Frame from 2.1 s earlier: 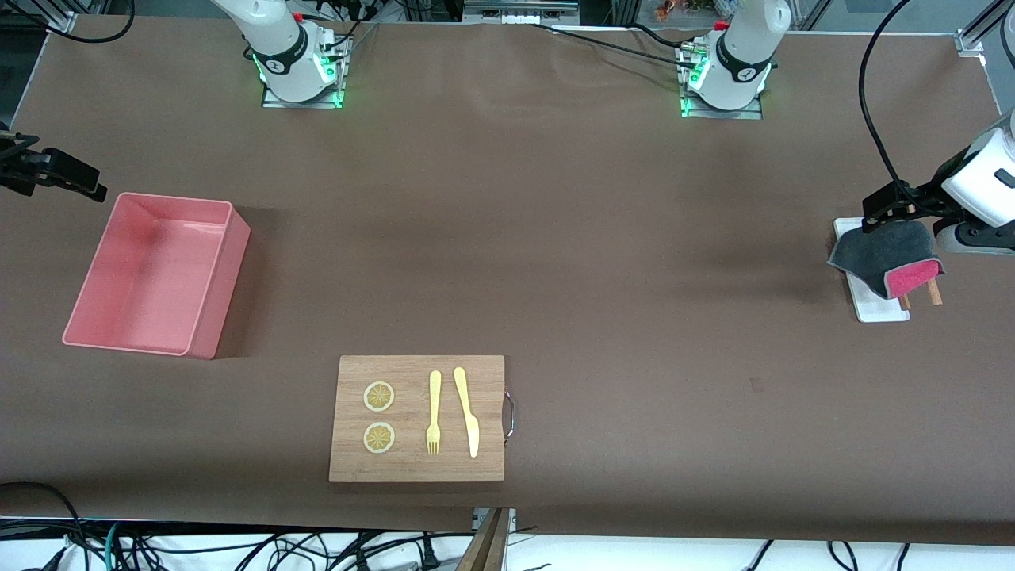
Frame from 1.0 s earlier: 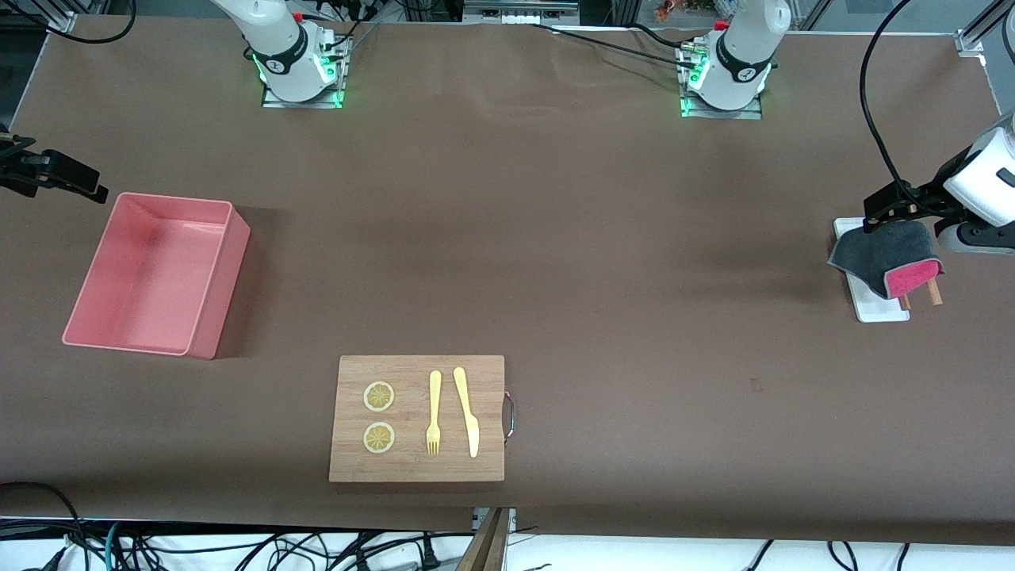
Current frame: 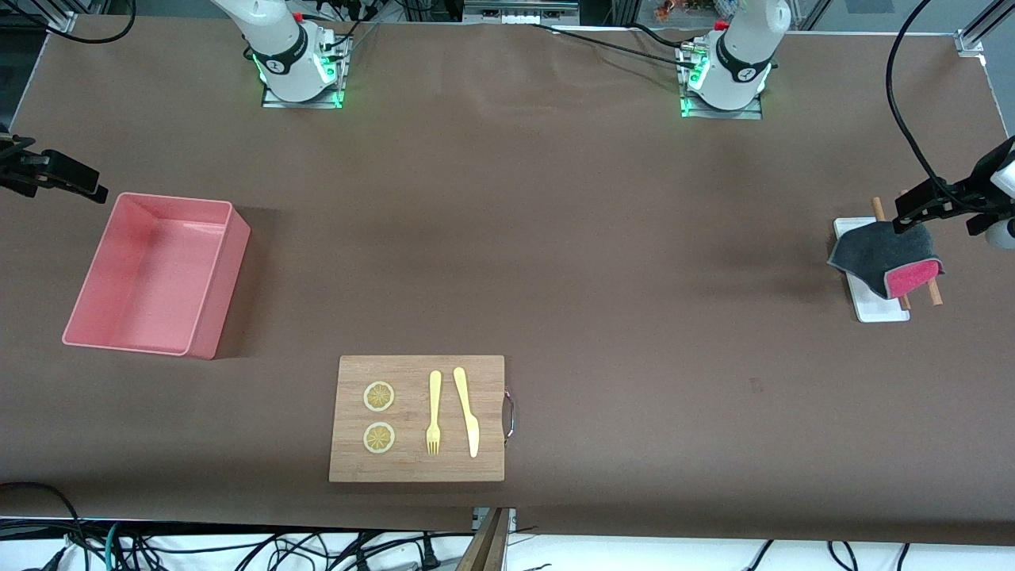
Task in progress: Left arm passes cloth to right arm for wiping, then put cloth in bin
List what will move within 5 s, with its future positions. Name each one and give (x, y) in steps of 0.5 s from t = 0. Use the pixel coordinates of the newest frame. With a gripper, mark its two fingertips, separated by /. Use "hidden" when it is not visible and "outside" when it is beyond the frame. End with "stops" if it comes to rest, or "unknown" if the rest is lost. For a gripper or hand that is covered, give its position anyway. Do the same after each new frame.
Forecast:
robot's left gripper: (898, 227)/(966, 227) (893, 222)/(960, 222) (886, 226)/(952, 225) (867, 238)/(929, 238) (872, 254)/(927, 265) (901, 255)/(944, 284) (915, 254)/(941, 296) (908, 248)/(931, 289) (907, 249)/(923, 289) (904, 260)/(913, 282) (912, 273)/(912, 275)
robot's right gripper: (37, 191)/(102, 197) (37, 191)/(101, 197) (37, 191)/(102, 197) (38, 191)/(102, 197) (38, 191)/(102, 197) (38, 191)/(102, 197) (38, 191)/(102, 197) (38, 191)/(102, 197) (38, 191)/(102, 197) (39, 192)/(103, 198) (55, 201)/(117, 207)

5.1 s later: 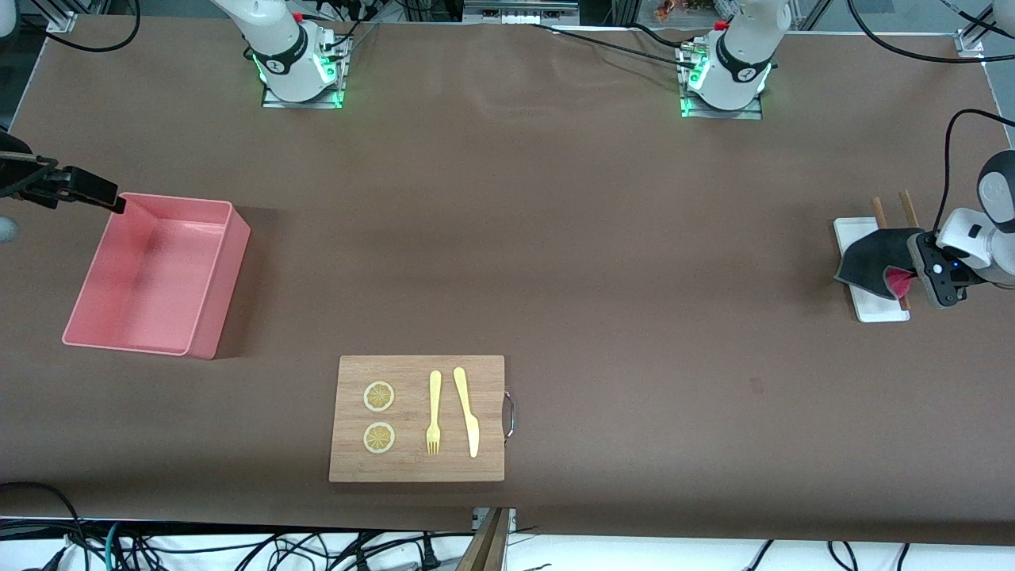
grey and pink cloth: (883, 263) (882, 286) (874, 304) (793, 282) (674, 249) (591, 219) (554, 213) (524, 209) (494, 206) (487, 214) (494, 228)
robot's left gripper: (913, 274)/(914, 275) (931, 281)/(931, 283) (900, 287)/(901, 289) (816, 266)/(818, 268) (678, 231)/(680, 232) (610, 208)/(611, 209) (552, 203)/(554, 203) (509, 200)/(511, 199) (491, 200)/(493, 200) (492, 203)/(493, 203) (505, 220)/(506, 219)
robot's right gripper: (58, 202)/(120, 207) (85, 210)/(145, 213) (130, 209)/(185, 216) (238, 219)/(281, 243) (354, 246)/(381, 285) (419, 251)/(439, 293) (449, 245)/(466, 289) (461, 241)/(478, 284) (460, 232)/(478, 275) (454, 231)/(473, 275) (436, 206)/(461, 248)

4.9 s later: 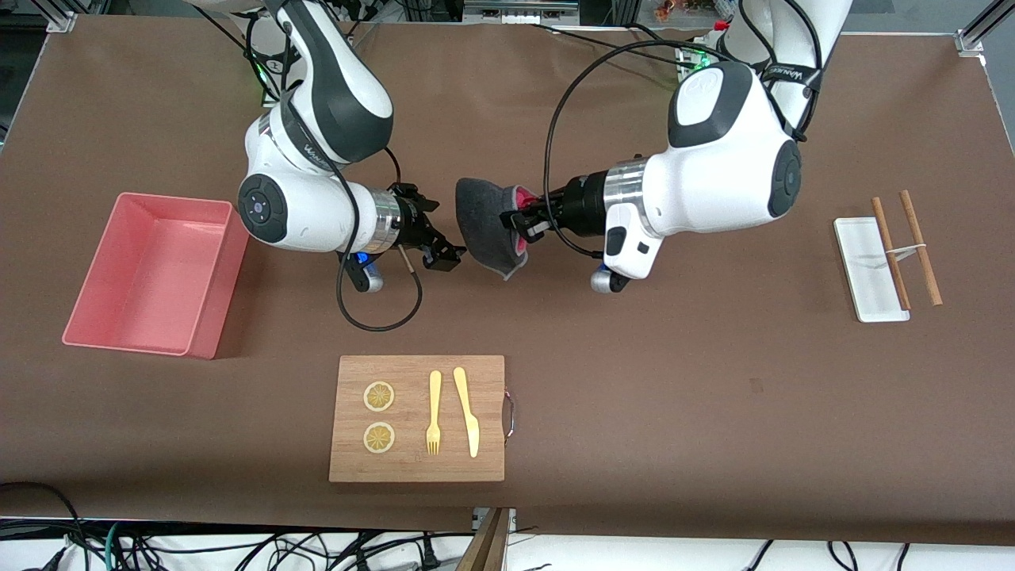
grey and pink cloth: (493, 227) (496, 235) (498, 239) (500, 239) (502, 238) (506, 238) (512, 241) (510, 239) (499, 261) (460, 246) (464, 247)
robot's left gripper: (503, 218)/(504, 217) (506, 221)/(507, 220) (506, 221)/(507, 220) (505, 222)/(508, 219) (506, 223)/(509, 220) (507, 224)/(511, 221) (506, 225)/(511, 220) (505, 226)/(513, 219) (505, 240)/(537, 215) (552, 245)/(585, 215) (605, 259)/(635, 229)
robot's right gripper: (436, 210)/(461, 252) (445, 205)/(467, 250) (466, 219)/(482, 265) (460, 235)/(472, 284) (440, 225)/(452, 276) (477, 223)/(491, 270) (497, 235)/(506, 264) (498, 254)/(499, 256) (490, 255)/(491, 257) (444, 242)/(445, 244) (444, 244)/(445, 245)

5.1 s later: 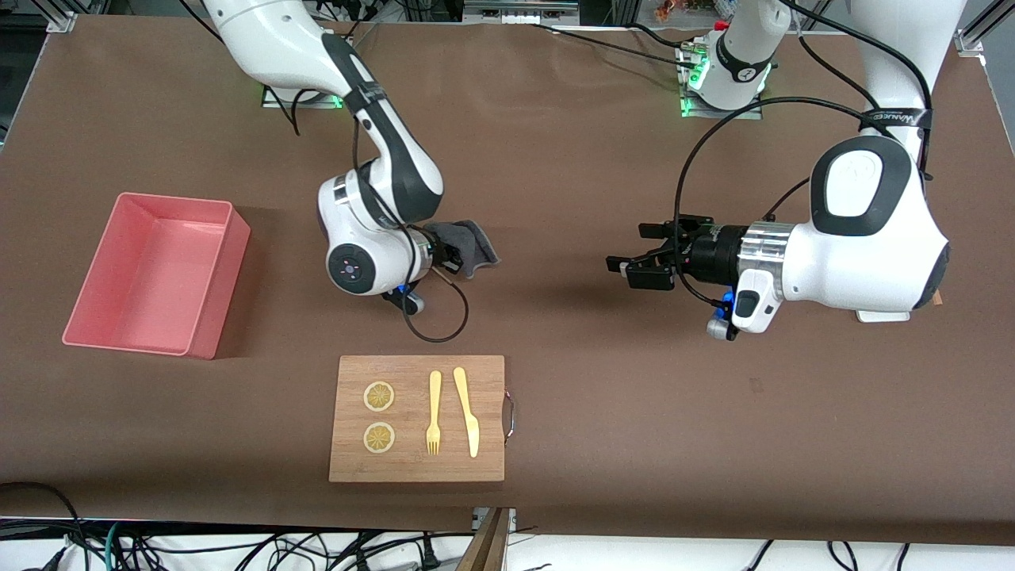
grey and pink cloth: (465, 247) (426, 257) (363, 271) (385, 268) (422, 265) (444, 263) (390, 268) (296, 265) (190, 225) (154, 239) (167, 263)
robot's left gripper: (608, 261)/(638, 230) (648, 263)/(683, 239) (748, 219)/(799, 211) (815, 181)/(874, 176) (800, 186)/(859, 183) (806, 204)/(867, 202) (810, 208)/(872, 207) (810, 211)/(873, 210) (819, 213)/(884, 212) stops
robot's right gripper: (447, 245)/(448, 246) (416, 262)/(417, 263) (338, 276)/(340, 276) (326, 275)/(328, 275) (409, 272)/(410, 273) (441, 274)/(442, 275) (357, 279)/(359, 280) (286, 263)/(288, 263) (154, 226)/(156, 226) (109, 244)/(111, 243) (149, 265)/(152, 264)

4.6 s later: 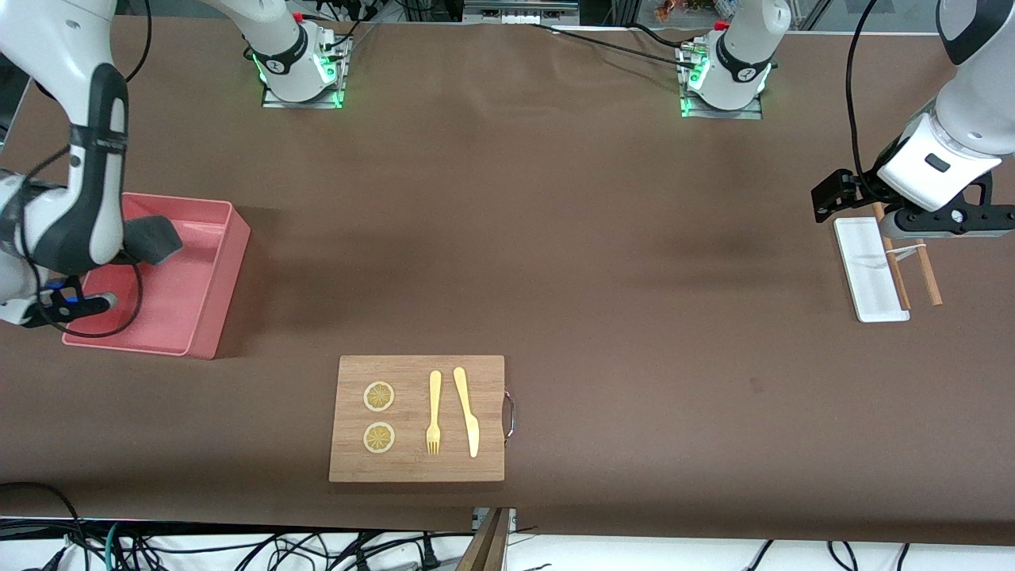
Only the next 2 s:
grey and pink cloth: (151, 241) (170, 266) (181, 281) stops
robot's right gripper: (113, 248)/(115, 247) (149, 267)/(156, 265) (125, 272)/(166, 263) (109, 250)/(160, 247) (76, 187)/(136, 184)

